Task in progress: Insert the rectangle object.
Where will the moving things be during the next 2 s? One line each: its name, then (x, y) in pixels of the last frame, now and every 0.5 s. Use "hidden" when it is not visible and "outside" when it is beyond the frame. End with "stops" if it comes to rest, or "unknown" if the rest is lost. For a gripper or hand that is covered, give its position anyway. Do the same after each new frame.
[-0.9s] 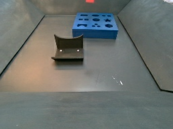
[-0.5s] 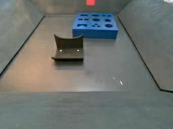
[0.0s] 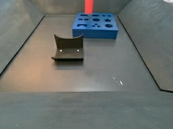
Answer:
red rectangular peg: (89, 6) (86, 7) (85, 7) (83, 7) (82, 7)

